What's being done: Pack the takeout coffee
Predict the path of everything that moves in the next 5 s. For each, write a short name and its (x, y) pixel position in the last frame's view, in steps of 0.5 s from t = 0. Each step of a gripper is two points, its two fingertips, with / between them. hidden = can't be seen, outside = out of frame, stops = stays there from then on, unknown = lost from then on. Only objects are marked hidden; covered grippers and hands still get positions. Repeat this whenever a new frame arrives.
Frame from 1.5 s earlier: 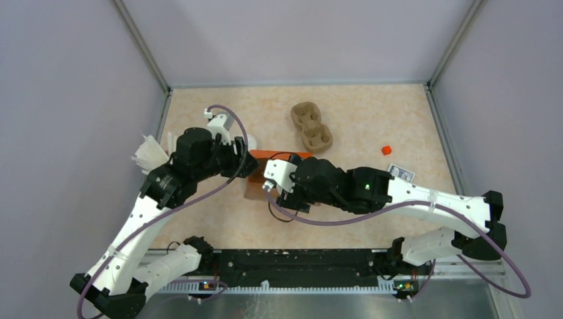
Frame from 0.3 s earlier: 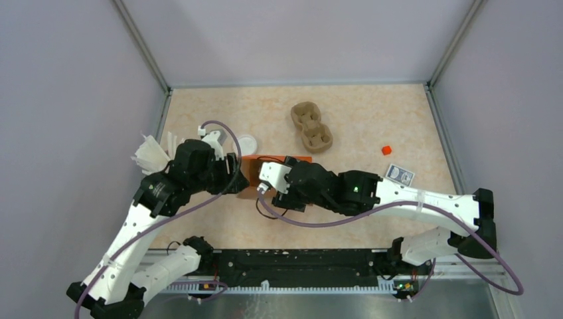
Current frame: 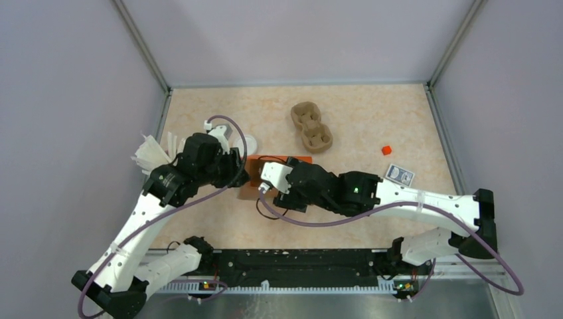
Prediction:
orange paper bag: (275, 179) (283, 180) (290, 180) (291, 181) (290, 181) (290, 178) (287, 177) (284, 176) stops
brown pulp cup carrier: hidden hidden (291, 174) (291, 174) (291, 174) (290, 170) (288, 168) (285, 167) (285, 167) (285, 166) (283, 162)
robot's left gripper: (238, 178)/(249, 177) (256, 171)/(256, 171) (257, 169)/(267, 173) (247, 178)/(260, 180) (257, 177)/(257, 177) (263, 182)/(263, 182) (262, 183)/(262, 183) (247, 178)/(259, 179) (246, 174)/(254, 175) (255, 179)/(255, 179) (256, 182)/(256, 182)
robot's right gripper: (289, 194)/(296, 171) (295, 192)/(303, 167) (300, 196)/(302, 172) (301, 199)/(302, 175) (300, 201)/(302, 177) (297, 188)/(298, 164) (297, 188)/(294, 165) (296, 190)/(293, 167) (299, 192)/(297, 168) (298, 191)/(296, 169) (294, 182)/(291, 160)

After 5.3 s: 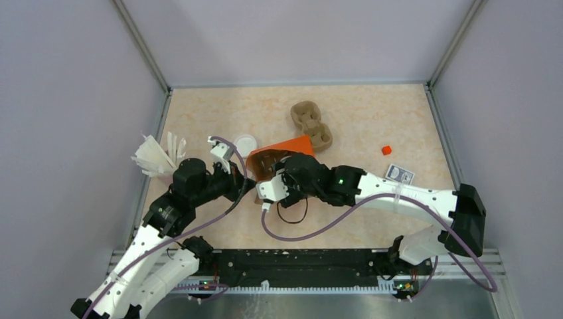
robot's right gripper: (292, 181)/(286, 160) (300, 179)/(293, 157) (307, 179)/(300, 159) stops

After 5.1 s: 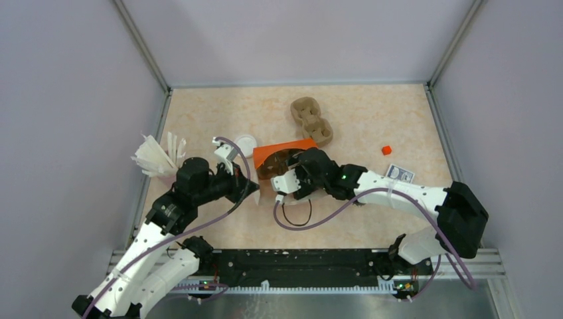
robot's left gripper: (259, 186)/(259, 186) (260, 185)/(260, 185) (260, 184)/(260, 184) (261, 183)/(261, 183) (262, 182)/(262, 182) (262, 182)/(262, 182) (262, 181)/(262, 181) (264, 174)/(264, 174) (266, 173)/(266, 173) (268, 170)/(268, 170) (268, 168)/(268, 168)
robot's right gripper: (305, 175)/(300, 155) (306, 174)/(301, 154) (307, 176)/(303, 155) (309, 176)/(304, 156) (311, 180)/(305, 156) (311, 179)/(306, 156) (313, 176)/(310, 157) (309, 166)/(308, 149) (310, 158)/(310, 144) (310, 148)/(313, 135) (317, 125)/(324, 113)

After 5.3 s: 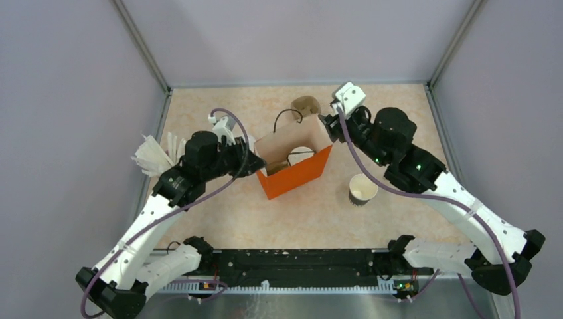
robot's left gripper: (263, 163)/(266, 162) (247, 152)/(266, 150) (191, 125)/(221, 118) (166, 141)/(190, 134) (121, 152)/(149, 140) (130, 158)/(145, 151) (129, 161)/(142, 154) (134, 160)/(140, 158) (129, 155)/(141, 150) (133, 148)/(133, 148) (118, 135)/(118, 135)
robot's right gripper: (320, 114)/(333, 102) (320, 113)/(339, 100) (322, 122)/(350, 109) (319, 135)/(343, 121) (323, 142)/(346, 126) (332, 144)/(355, 128) (334, 146)/(359, 129) (338, 146)/(363, 130) (337, 146)/(363, 130) (339, 145)/(365, 129) (333, 143)/(359, 126)

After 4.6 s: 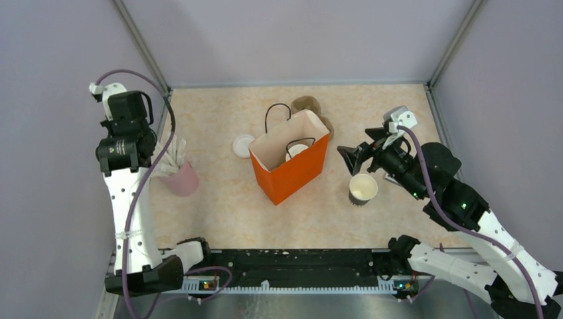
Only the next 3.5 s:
white wrapped straw: (160, 159) (167, 147) (222, 117) (253, 120) (282, 125) (288, 133) (286, 143) (284, 153)
robot's left gripper: (128, 140)/(128, 140) (121, 136)/(121, 136) (179, 101)/(179, 101) (214, 115)/(214, 115) (256, 116)/(256, 116) (247, 113)/(247, 113) (251, 125)/(253, 124) (231, 116)/(251, 113)
robot's right gripper: (339, 145)/(365, 129) (333, 140)/(359, 123) (334, 126)/(362, 111) (341, 125)/(370, 110) (339, 126)/(368, 110) (342, 127)/(371, 112) (343, 127)/(372, 113) (337, 127)/(365, 117)

